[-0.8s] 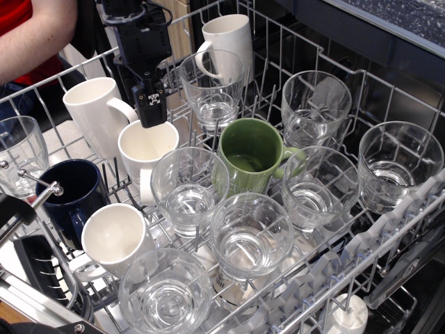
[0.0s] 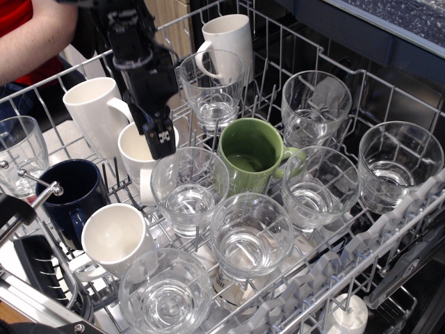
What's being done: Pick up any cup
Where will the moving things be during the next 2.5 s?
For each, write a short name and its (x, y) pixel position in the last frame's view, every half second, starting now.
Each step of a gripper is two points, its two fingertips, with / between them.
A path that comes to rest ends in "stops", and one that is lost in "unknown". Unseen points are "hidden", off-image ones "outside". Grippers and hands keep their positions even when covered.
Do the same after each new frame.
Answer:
clear drinking glass: (190, 191) (190, 191) (190, 191) (187, 192) (187, 173) (187, 150)
black robot gripper: (164, 156)/(149, 138) (180, 185)/(159, 160) (178, 186)/(161, 167) (171, 178)/(163, 170) (171, 154)/(165, 148) (173, 125)/(167, 119)

